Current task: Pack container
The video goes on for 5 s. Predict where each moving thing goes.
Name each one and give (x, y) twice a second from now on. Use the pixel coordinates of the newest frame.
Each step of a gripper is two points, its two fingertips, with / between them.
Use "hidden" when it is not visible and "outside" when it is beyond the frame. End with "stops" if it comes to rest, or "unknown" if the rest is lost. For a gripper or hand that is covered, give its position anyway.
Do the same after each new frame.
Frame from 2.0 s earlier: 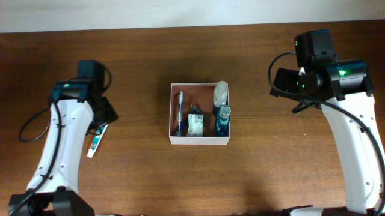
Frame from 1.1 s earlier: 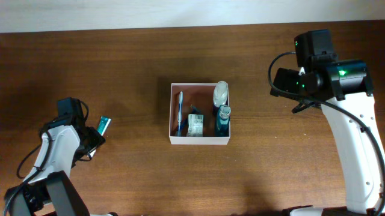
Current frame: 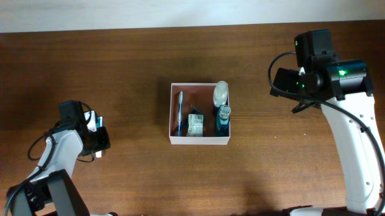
toothpaste tube: (98, 136) (98, 136) (98, 135) (100, 135) (102, 135) (109, 131) (133, 104) (175, 95) (179, 99) (183, 104) (184, 108)
robot's left gripper: (96, 146)/(108, 142) (97, 146)/(109, 142) (97, 144)/(109, 140) (100, 145)/(108, 143) (105, 144)/(107, 143) (112, 140)/(114, 139) (137, 111)/(139, 110) (184, 106)/(186, 106) (190, 108)/(193, 108) (188, 113)/(190, 113) (184, 116)/(186, 116)

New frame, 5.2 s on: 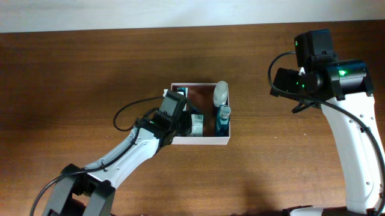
robot's left gripper: (183, 118)/(185, 118) (181, 118)/(188, 118) (171, 104)/(178, 104) (115, 104)/(140, 96) (112, 109)/(140, 99) stops
robot's right gripper: (280, 88)/(314, 97) (280, 88)/(314, 97) (280, 87)/(314, 97) (280, 87)/(314, 97) (280, 88)/(314, 97) (280, 87)/(314, 97) (301, 98)/(341, 111) (314, 157)/(349, 162) (287, 128)/(316, 128) (281, 124)/(308, 122) (284, 123)/(311, 122)

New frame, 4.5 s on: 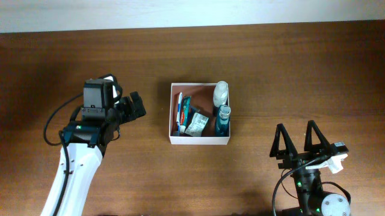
robot's left gripper: (112, 109)/(140, 100) (112, 109)/(140, 100) (112, 109)/(140, 100) (112, 109)/(140, 100) (112, 109)/(140, 100) (112, 109)/(140, 100) (112, 109)/(140, 100) (105, 105)/(134, 96) (95, 136)/(127, 130) (102, 151)/(131, 147) (97, 135)/(126, 131)
robot's right gripper: (281, 124)/(308, 122) (284, 123)/(311, 122) (276, 124)/(303, 123) (264, 131)/(294, 128) (262, 133)/(292, 130) stops

